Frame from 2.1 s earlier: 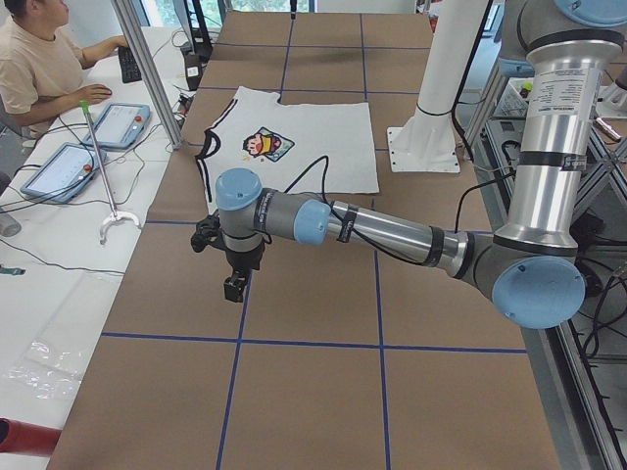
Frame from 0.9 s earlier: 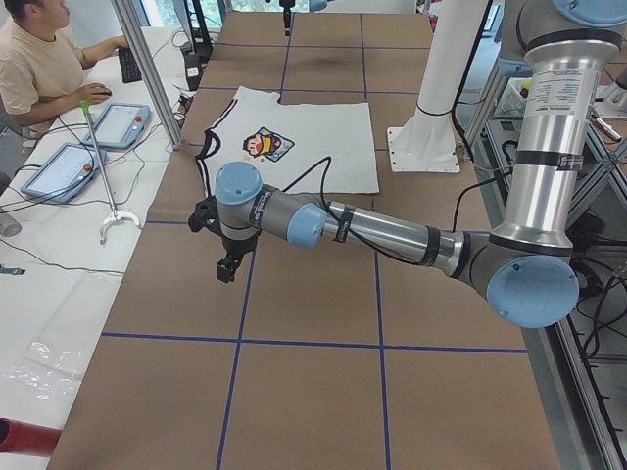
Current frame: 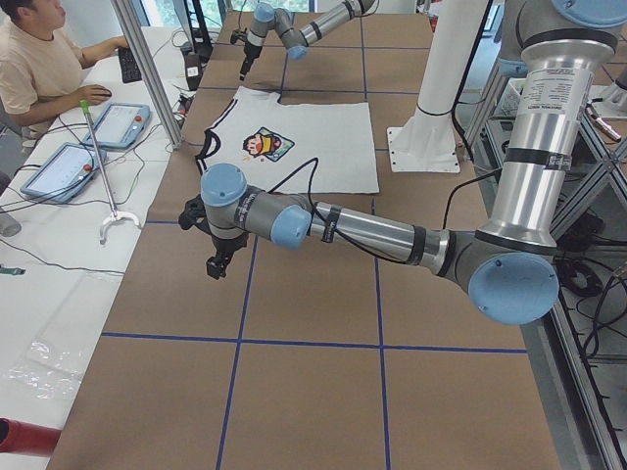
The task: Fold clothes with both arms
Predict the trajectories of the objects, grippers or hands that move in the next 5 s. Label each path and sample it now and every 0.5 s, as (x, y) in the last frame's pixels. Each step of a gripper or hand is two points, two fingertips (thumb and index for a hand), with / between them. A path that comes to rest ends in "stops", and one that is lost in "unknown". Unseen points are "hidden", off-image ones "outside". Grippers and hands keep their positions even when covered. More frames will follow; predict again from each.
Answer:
hand on the left: (103, 88)/(112, 92) (66, 61)/(69, 58) (30, 33)/(27, 24) (9, 18)/(3, 5) outside outside outside outside outside outside outside
hand on the right: (122, 46)/(129, 45) (105, 56)/(113, 55) (88, 66)/(97, 65) (78, 71)/(87, 70) outside outside outside outside outside outside outside
robot's left gripper: (222, 274)/(242, 247) (220, 272)/(241, 246) (219, 270)/(241, 244) (220, 267)/(242, 241) (221, 265)/(243, 239) (221, 264)/(243, 239) (221, 264)/(243, 238) (213, 259)/(233, 233) (212, 238)/(228, 214) (216, 233)/(227, 209) (215, 235)/(222, 212)
robot's right gripper: (243, 81)/(249, 73) (235, 89)/(241, 81) (237, 93)/(242, 86) (240, 90)/(241, 89) (241, 96)/(241, 96) (236, 114)/(236, 114) (230, 116)/(230, 116) (226, 111)/(232, 105) (239, 90)/(249, 83) (266, 59)/(272, 53) (270, 48)/(274, 41)

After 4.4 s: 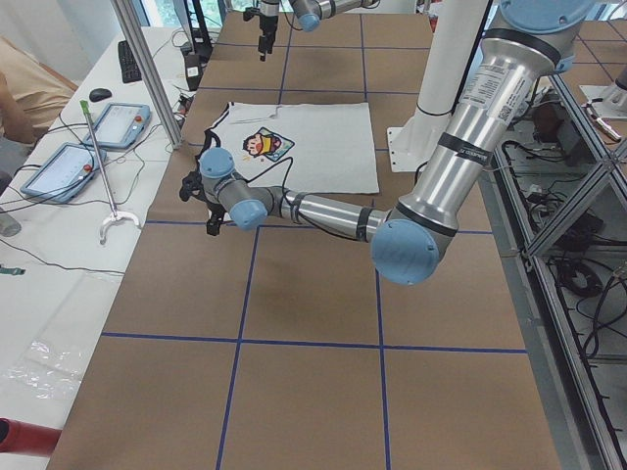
robot's left gripper: (217, 232)/(227, 209) (215, 236)/(223, 213) (215, 223)/(219, 203) (210, 228)/(214, 210) (210, 224)/(214, 210) (214, 221)/(217, 210) (213, 204)/(213, 204) (212, 180)/(212, 179) (220, 166)/(220, 166) (211, 167)/(211, 166) (221, 161)/(225, 148)
robot's right gripper: (264, 62)/(271, 55) (270, 49)/(274, 42) (268, 41)/(271, 35) (266, 41)/(270, 35) (266, 41)/(270, 35) (266, 41)/(270, 35) (266, 42)/(270, 36) (266, 42)/(271, 36) (267, 44)/(272, 38) (268, 45)/(272, 39) (268, 50)/(273, 44)

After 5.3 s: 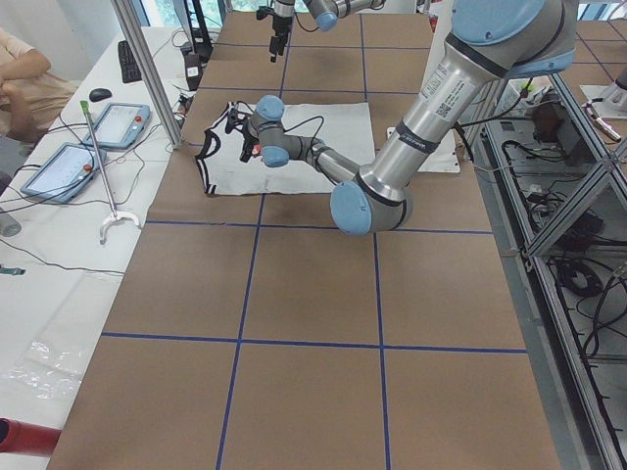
robot's left gripper: (241, 160)/(247, 140) (262, 161)/(268, 140) (264, 166)/(270, 144) (264, 162)/(270, 141) (264, 162)/(271, 141) (264, 162)/(270, 140) (264, 162)/(270, 140) (264, 163)/(270, 141) (264, 162)/(269, 140) (280, 150)/(282, 126) (335, 150)/(334, 126)
robot's right gripper: (274, 63)/(281, 56) (305, 77)/(315, 72) (324, 86)/(336, 82) (342, 95)/(355, 92) (356, 102)/(369, 99) (359, 104)/(371, 100) (360, 105)/(371, 101) (362, 106)/(371, 103) (366, 106)/(367, 105) (367, 104)/(367, 104) (371, 101)/(371, 101)

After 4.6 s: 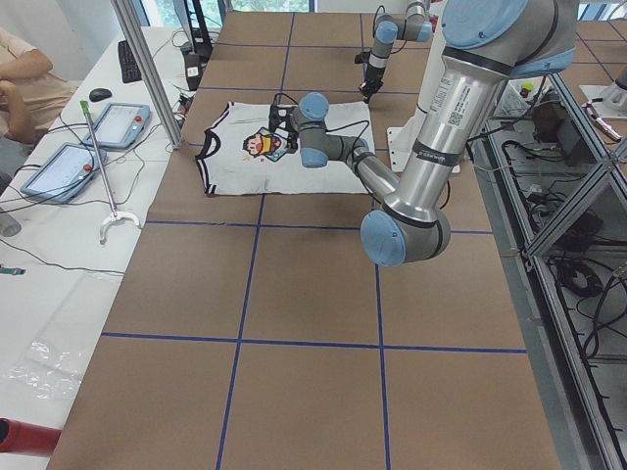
robot's left gripper: (288, 148)/(289, 124) (341, 152)/(340, 128) (361, 171)/(356, 149) (373, 185)/(366, 166) (380, 191)/(372, 173) (383, 194)/(375, 179) (383, 195)/(377, 183) (381, 187)/(380, 187) (387, 168)/(386, 168) (373, 152)/(372, 151) (313, 147)/(313, 146)
robot's right gripper: (367, 104)/(367, 104) (373, 100)/(373, 100) (379, 97)/(379, 97) (380, 98)/(380, 98) (381, 99)/(381, 99) (381, 100)/(381, 100) (380, 100)/(380, 100) (378, 98)/(378, 98) (380, 95)/(380, 95) (358, 82)/(358, 82) (316, 84)/(316, 84)

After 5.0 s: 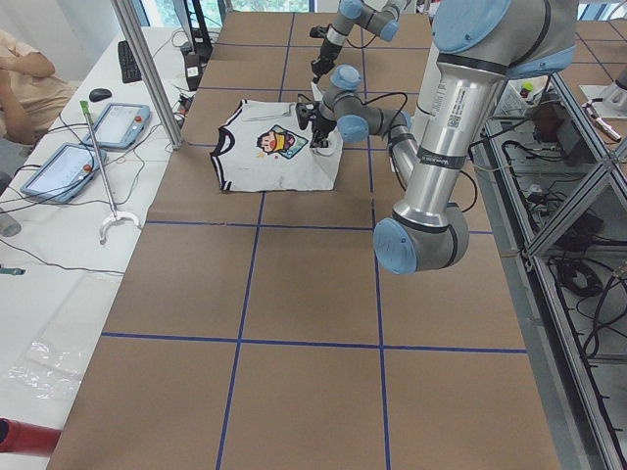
white printed T-shirt: (280, 144) (274, 144) (268, 144) (265, 145) stops
hand on the left: outside outside outside outside outside outside outside (8, 64)/(18, 57) (7, 68)/(16, 62) (5, 77)/(12, 71) (4, 80)/(11, 74)
hand on the right: outside outside outside outside outside outside outside (17, 56)/(8, 62) (14, 62)/(7, 70) (8, 73)/(6, 85) (5, 77)/(5, 90)
robot's left gripper: (311, 147)/(311, 147) (273, 163)/(273, 162) (257, 170)/(257, 170) (246, 174)/(246, 174) (239, 175)/(238, 175) (234, 177)/(234, 177) (228, 189)/(227, 179) (232, 183)/(233, 161) (240, 172)/(240, 149) stops
robot's right gripper: (314, 84)/(315, 84) (279, 79)/(279, 79) (260, 84)/(260, 84) (255, 92)/(255, 92) (253, 95)/(253, 95) (251, 97)/(251, 96) (245, 94)/(252, 91) (270, 89)/(283, 86) (295, 99)/(308, 95) (302, 105)/(314, 100) (305, 108)/(312, 105)

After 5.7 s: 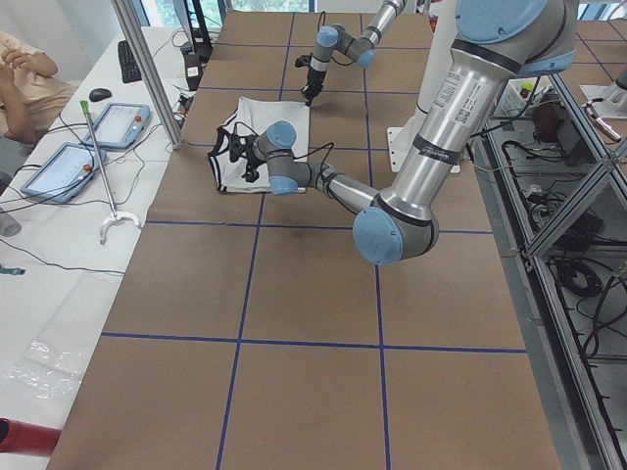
white printed T-shirt: (264, 146) (272, 142) (294, 138) (316, 133) (332, 129) (332, 129) (332, 129) (331, 129) (324, 132) (312, 137) (300, 141)
hand on the left: (7, 61)/(17, 53) (7, 60)/(17, 52) (7, 50)/(12, 42) (8, 40)/(7, 31) (8, 32)/(3, 23) outside outside outside outside outside outside
robot's left gripper: (244, 176)/(244, 153) (252, 165)/(253, 141) (294, 153)/(291, 129) (320, 158)/(315, 136) (331, 175)/(323, 154) (333, 181)/(326, 162) (331, 183)/(325, 167) (328, 183)/(324, 175) (312, 173)/(312, 172) (264, 165)/(263, 164) (225, 152)/(225, 152)
robot's right gripper: (308, 107)/(309, 106) (321, 94)/(321, 94) (365, 87)/(365, 87) (395, 90)/(397, 89) (367, 88)/(378, 84) (324, 85)/(338, 83) (319, 85)/(332, 83) (319, 86)/(332, 83) (318, 86)/(331, 84) stops

